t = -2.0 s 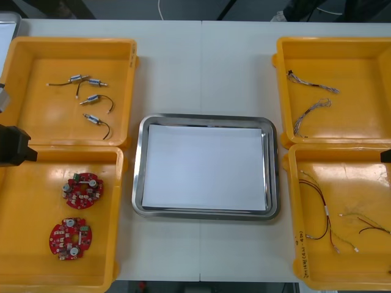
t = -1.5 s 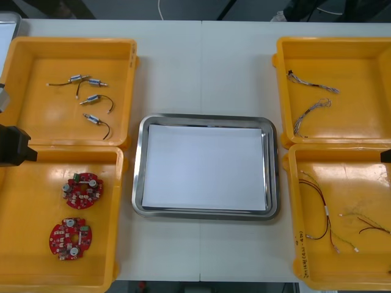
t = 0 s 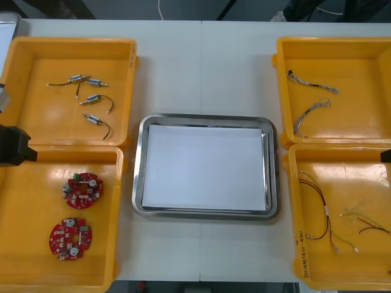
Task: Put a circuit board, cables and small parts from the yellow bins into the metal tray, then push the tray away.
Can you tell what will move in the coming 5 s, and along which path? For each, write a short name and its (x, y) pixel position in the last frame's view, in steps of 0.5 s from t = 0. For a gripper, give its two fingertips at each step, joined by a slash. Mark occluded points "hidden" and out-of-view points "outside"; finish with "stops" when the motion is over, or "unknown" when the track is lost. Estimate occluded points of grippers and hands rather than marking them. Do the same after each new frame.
robot's left gripper: (34, 158)/(10, 160) (34, 158)/(10, 160) (34, 158)/(10, 160) (33, 163)/(10, 164) (33, 164)/(10, 165) (31, 180)/(6, 180) (52, 194)/(29, 194) (66, 207)/(45, 206) (75, 215)/(54, 215) (75, 219)/(53, 219) (78, 219)/(56, 218)
robot's right gripper: (381, 159)/outside (381, 159)/outside (381, 159)/outside (381, 160)/outside (381, 179)/outside (390, 211)/outside outside outside outside outside outside

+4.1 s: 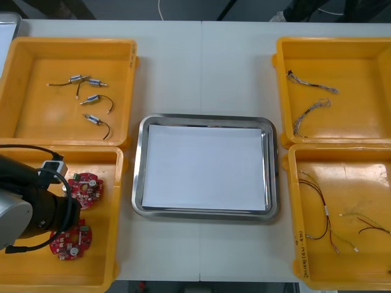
red round circuit board: (70, 239) (70, 239) (70, 239) (70, 239) (65, 238) (56, 241) (45, 239) (45, 211) (66, 186) (95, 180) (119, 175)
red, black and yellow cable: (379, 231) (379, 231) (379, 231) (379, 231) (379, 231) (379, 231) (380, 230) (381, 226) (382, 212) (384, 186) (384, 162)
robot's left gripper: (75, 216)/(54, 216) (75, 219)/(54, 219) (78, 218)/(57, 217) (80, 219)/(59, 218) (74, 219)/(67, 219) (73, 222)/(66, 222) (56, 224)/(49, 224) (57, 190)/(51, 189) (78, 160)/(72, 159) (119, 161)/(113, 158) (152, 163)/(147, 160)
robot's right gripper: outside outside outside outside (388, 250)/outside (384, 244)/outside (383, 243)/outside outside outside outside outside

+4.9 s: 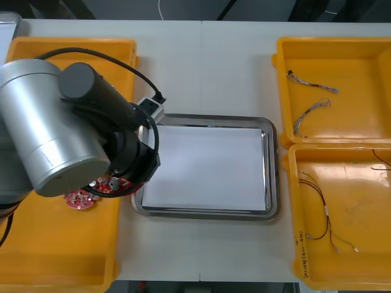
red round circuit board: (119, 175) hidden hidden hidden hidden (169, 189) stops
red, black and yellow cable: (386, 165) (378, 150) (372, 141) (371, 142) (371, 142) (370, 143) (357, 145) (321, 144) (279, 150) (256, 162) (245, 173)
robot's left gripper: (143, 163)/(137, 160) (181, 169)/(175, 167) (182, 173)/(177, 171) (182, 175)/(177, 172) (189, 178)/(171, 170) (177, 170)/(157, 164) (143, 138)/(121, 137) (108, 116)/(85, 119) (84, 107)/(61, 109) (84, 84)/(64, 87) (83, 73)/(64, 72)
robot's right gripper: outside outside outside outside outside outside (377, 148)/(378, 147) (338, 139)/(338, 138) (291, 144)/(291, 144) (273, 160)/(273, 159) (259, 165)/(259, 164)

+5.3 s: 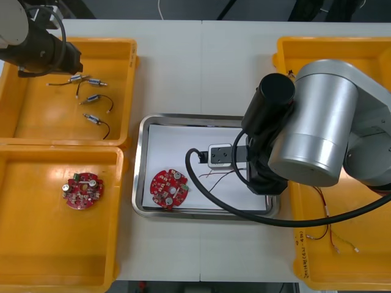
red, black and yellow cable: (239, 176) (232, 180) (228, 183) stops
small silver solenoid with wire: (72, 80) (72, 80) (72, 80) (72, 80) (72, 80) (73, 79) (74, 79) (68, 75) (52, 64) (62, 65) (106, 82)
robot's left gripper: (81, 70)/(63, 69) (79, 73)/(62, 68) (77, 75)/(62, 68) (80, 78)/(65, 71) (82, 80)/(67, 74) (83, 79)/(72, 75) (81, 77)/(76, 75) (75, 78)/(71, 76) (58, 65)/(54, 63) (63, 61)/(57, 59) (111, 77)/(105, 75)
robot's right gripper: (254, 170)/(254, 169) (237, 175)/(237, 175) (234, 179)/(234, 179) (235, 181)/(235, 181) (236, 190)/(235, 170) (244, 183)/(245, 163) (253, 150)/(258, 129) (274, 114)/(283, 94) (313, 91)/(327, 72) (345, 83)/(363, 67) (354, 83)/(372, 71)

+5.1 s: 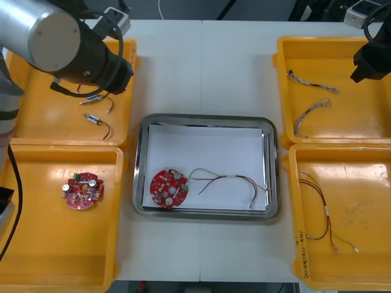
small silver solenoid with wire: (116, 86) (153, 110) (166, 126) (169, 139) hidden hidden (169, 151) stops
robot's left gripper: (121, 81)/(115, 79) (153, 107)/(147, 105) (168, 126)/(162, 124) (173, 141)/(168, 139) (180, 147)/(162, 140) (179, 145)/(161, 139) (169, 129)/(149, 124) (130, 103)/(108, 103) (98, 90)/(75, 93) (89, 98)/(68, 104) (96, 102)/(78, 110)
robot's right gripper: (354, 81)/(372, 68) (361, 81)/(377, 68) (357, 67)/(372, 54) (347, 62)/(361, 50) (342, 70)/(355, 58) (339, 70)/(351, 57) (325, 81)/(336, 68) (319, 81)/(330, 69) (316, 88)/(328, 77) (307, 96)/(319, 86) (307, 96)/(318, 88)

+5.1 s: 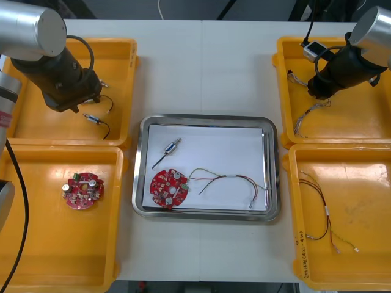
small silver solenoid with wire: (97, 122) (97, 122) (97, 122) (96, 122) (96, 122) (86, 113) (79, 102) (78, 93) (86, 89) stops
grey twisted wire bundle: (310, 85) (314, 81) (321, 73) (332, 65) (346, 60) (358, 33) (325, 47) (287, 70) (257, 104) (243, 133) (236, 141)
robot's left gripper: (97, 103)/(80, 111) (99, 109)/(82, 118) (100, 113)/(84, 122) (96, 118)/(92, 121) (99, 118)/(94, 120) (89, 107)/(83, 110) (78, 96)/(73, 99) (81, 80)/(75, 82) (93, 78)/(86, 80) (96, 80)/(89, 81) (95, 81)/(88, 82)
robot's right gripper: (310, 94)/(315, 89) (313, 90)/(313, 90) (322, 78)/(322, 78) (333, 68)/(333, 67) (351, 66)/(351, 66) (366, 34)/(366, 34) (347, 48)/(348, 48) (294, 69)/(294, 69) (262, 105)/(262, 104) (249, 136)/(249, 136) (241, 138)/(241, 138)

